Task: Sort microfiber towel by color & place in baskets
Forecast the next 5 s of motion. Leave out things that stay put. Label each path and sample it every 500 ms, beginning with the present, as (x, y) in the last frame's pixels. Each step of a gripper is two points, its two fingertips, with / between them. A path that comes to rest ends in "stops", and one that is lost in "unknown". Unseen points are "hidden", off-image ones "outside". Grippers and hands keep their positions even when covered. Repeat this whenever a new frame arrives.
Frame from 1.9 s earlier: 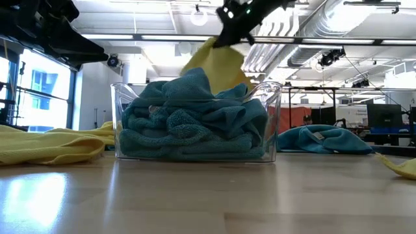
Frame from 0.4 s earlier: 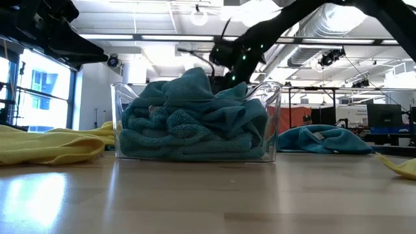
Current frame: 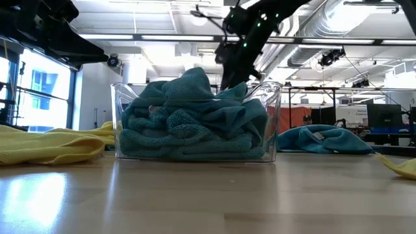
yellow microfiber towel: (94, 135) (94, 135) (94, 135) (94, 135) (94, 135) (94, 135) (94, 135) (94, 135) (94, 135) (94, 136) (98, 126)
robot's left gripper: (105, 46)/(101, 41) (105, 46)/(101, 41) (105, 46)/(102, 40) (105, 46)/(102, 40) (105, 46)/(102, 40) (105, 46)/(102, 40) (105, 46)/(102, 40) (114, 46)/(117, 41) (120, 86)/(127, 84) (109, 124)/(117, 124) (112, 129)/(112, 130)
robot's right gripper: (221, 91)/(226, 94) (262, 80)/(267, 84) (304, 78)/(307, 82) (313, 91)/(316, 95) (312, 91)/(316, 94) (311, 103)/(315, 105) (321, 122)/(324, 123) (315, 121)/(318, 121) stops

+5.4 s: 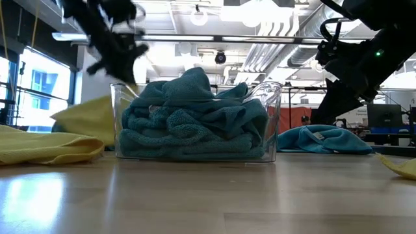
yellow microfiber towel: (101, 118) (155, 87) (198, 62) hidden hidden hidden hidden hidden hidden hidden hidden
robot's left gripper: (133, 81)/(133, 81) (170, 19)/(170, 19) (203, 14)/(203, 14) (177, 65)/(177, 65) (194, 99)/(194, 99) (213, 129)/(213, 129) (210, 132)/(213, 132) (203, 94)/(208, 94) (194, 54)/(198, 52) (132, 32)/(133, 26) (111, 50)/(109, 46)
robot's right gripper: (314, 122)/(317, 122) (314, 122)/(317, 122) (315, 123)/(318, 123) (316, 123)/(318, 123) (317, 124)/(320, 125) (317, 127)/(320, 127) (318, 129)/(321, 130) (319, 130)/(322, 130) (318, 130)/(321, 130) (309, 120)/(313, 121) (290, 118)/(298, 119)

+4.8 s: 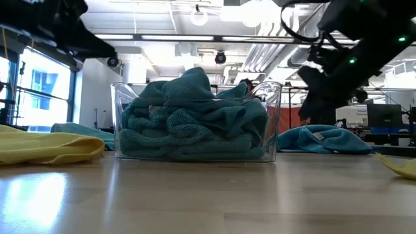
teal microfiber towel: (322, 140) (322, 141) (322, 142) (324, 143) (325, 130) (320, 99) (267, 76) (202, 55) (183, 93) (169, 98) (181, 97)
clear plastic basket with teal towels: (196, 125) (196, 125) (196, 125) (196, 125) (196, 125) (196, 125) (196, 125) (196, 125) (196, 125) (181, 124) (196, 124)
robot's left gripper: (114, 43)/(113, 39) (108, 62)/(107, 59) (109, 60)/(108, 56) (109, 60)/(108, 56) (107, 60)/(105, 56) (108, 61)/(106, 57) (108, 61)/(106, 57) (108, 61)/(106, 56) (108, 61)/(106, 57) (108, 62)/(106, 57) (106, 66)/(103, 62)
robot's right gripper: (299, 116)/(304, 117) (289, 120)/(301, 120) (311, 137)/(327, 136) (317, 161)/(329, 158) (335, 138)/(337, 138) (327, 98)/(327, 98) (272, 36)/(272, 36) (201, 37)/(201, 37) (178, 118)/(178, 118) (160, 137)/(160, 137) (180, 135)/(186, 134)

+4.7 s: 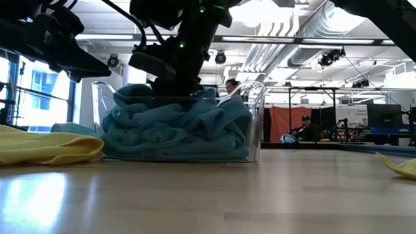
teal microfiber towel: (168, 99) (189, 96) (200, 79) (203, 78) (202, 86) (204, 90) (208, 86) stops
clear plastic basket with teal towels: (179, 124) (208, 124) (216, 124) (216, 124) (216, 124) (222, 124) stops
robot's left gripper: (108, 62)/(105, 57) (105, 67)/(103, 62) (105, 67)/(103, 62) (105, 67)/(103, 62) (105, 67)/(103, 63) (105, 67)/(103, 62) (105, 67)/(103, 62) (105, 68)/(103, 63) (105, 68)/(103, 63) (106, 69)/(105, 63) (105, 74)/(103, 67)
robot's right gripper: (163, 138)/(165, 138) (188, 136)/(193, 135) (190, 80)/(196, 84) (199, 59)/(205, 61) (169, 95)/(177, 97) (166, 124)/(175, 125) (183, 67)/(190, 70) (255, 62)/(261, 65) (323, 78)/(323, 83) (336, 111)/(336, 115) (333, 110)/(333, 113)

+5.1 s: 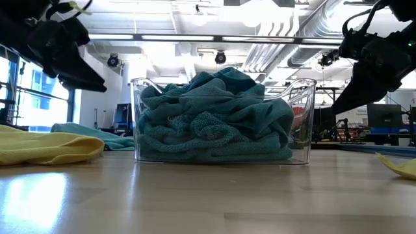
yellow microfiber towel: (46, 147) (46, 147) (43, 150) (100, 87) (183, 53) hidden hidden hidden hidden hidden hidden
robot's left gripper: (103, 78)/(101, 70) (72, 108)/(65, 104) (27, 148)/(17, 150) (90, 72)/(89, 72) (186, 17)/(186, 17) (241, 50)/(241, 50) (224, 108)/(224, 108) (221, 115)/(223, 116) (222, 87)/(226, 88) (234, 97)/(238, 97) (226, 119)/(231, 119)

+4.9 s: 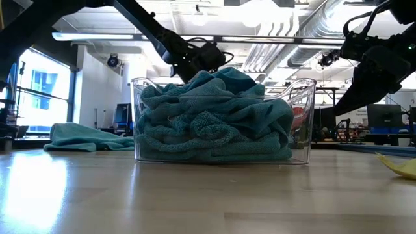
robot's left gripper: (226, 120)/(230, 120) (222, 101)/(226, 100) (207, 65)/(210, 62) (144, 61)/(145, 56) (119, 88)/(119, 85) (118, 88)/(117, 85) stops
robot's right gripper: (334, 113)/(334, 115) (334, 113)/(335, 115) (334, 113)/(335, 115) (334, 111)/(335, 115) (373, 71)/(374, 79) outside outside outside outside outside outside

